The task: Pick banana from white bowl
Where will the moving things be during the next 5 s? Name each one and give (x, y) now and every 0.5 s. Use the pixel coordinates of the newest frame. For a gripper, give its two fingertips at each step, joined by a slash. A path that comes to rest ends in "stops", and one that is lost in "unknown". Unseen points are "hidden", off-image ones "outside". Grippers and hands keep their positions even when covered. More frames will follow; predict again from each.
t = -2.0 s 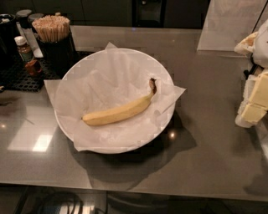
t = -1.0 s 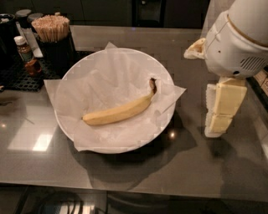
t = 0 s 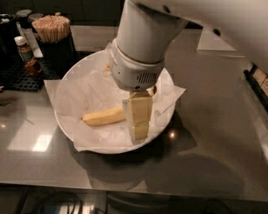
robot gripper: (139, 142)/(104, 73) (120, 132)/(105, 67) (131, 136)/(117, 72) (142, 136)/(128, 77) (139, 128)/(128, 73) (136, 119)/(127, 70) (134, 115)/(127, 67) (134, 121)/(126, 72) (134, 125)/(124, 76) (131, 121)/(123, 84) (131, 121)/(122, 84)

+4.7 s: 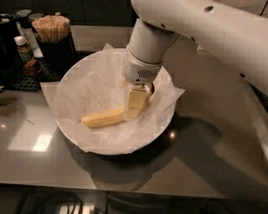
robot gripper: (130, 120)/(122, 86) (131, 122)/(122, 84) (130, 124)/(122, 84) (127, 126)/(122, 85) (124, 128)/(121, 87) (127, 126)/(123, 86) (125, 123)/(122, 89) (123, 122)/(121, 92) (123, 125)/(120, 89) (123, 126)/(119, 92) (123, 127)/(118, 95)

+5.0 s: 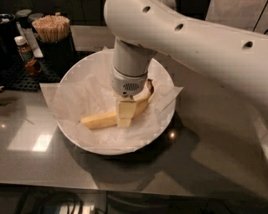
yellow banana: (120, 115) (120, 115) (120, 115) (120, 114) (120, 113) (125, 109) (127, 104) (129, 99) (129, 101) (128, 105) (126, 109)
white paper liner: (112, 104) (112, 104) (112, 104) (112, 104) (113, 106) (115, 106) (116, 103) (119, 100) (119, 101) (117, 103) (116, 106)
robot gripper: (123, 127)/(118, 95) (123, 129)/(119, 96) (123, 131)/(120, 96) (123, 133)/(121, 95) (123, 132)/(121, 98) (126, 124)/(124, 103) (129, 117)/(127, 101) (131, 113)/(129, 96) (131, 115)/(129, 98) (130, 118)/(127, 101) (129, 122)/(126, 104)

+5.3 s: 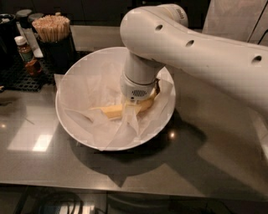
white bowl: (116, 99) (116, 98) (116, 98) (118, 94) stops
white paper liner: (116, 106) (116, 105) (117, 104) (118, 96) stops
robot gripper: (129, 122)/(126, 104) (129, 122)/(126, 103) (130, 123)/(125, 99) (131, 128)/(126, 88) (129, 124)/(125, 88) (127, 119)/(125, 89) (126, 113)/(125, 91) (126, 104)/(126, 96) (126, 106)/(126, 95) (126, 114)/(124, 89) (126, 109)/(125, 93)

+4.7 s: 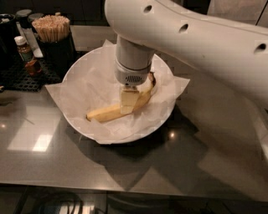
robot gripper: (126, 114)/(124, 89) (126, 106)/(126, 95) (126, 105)/(126, 96) (126, 107)/(126, 94) (127, 107)/(126, 94) (127, 107)/(126, 92) (128, 108)/(126, 90) (128, 109)/(126, 89) (128, 110)/(126, 89) (129, 110)/(126, 90) (129, 112)/(127, 93)

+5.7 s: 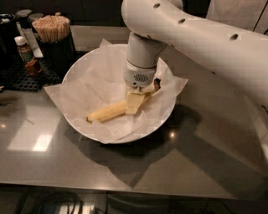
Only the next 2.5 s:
yellow banana: (124, 106) (126, 104) (124, 100) (128, 88) (136, 76) (147, 71)
robot gripper: (130, 114)/(128, 97) (132, 112)/(130, 96) (132, 108)/(129, 93) (136, 98)/(133, 82) (140, 87)/(137, 66) (150, 84)/(149, 59)

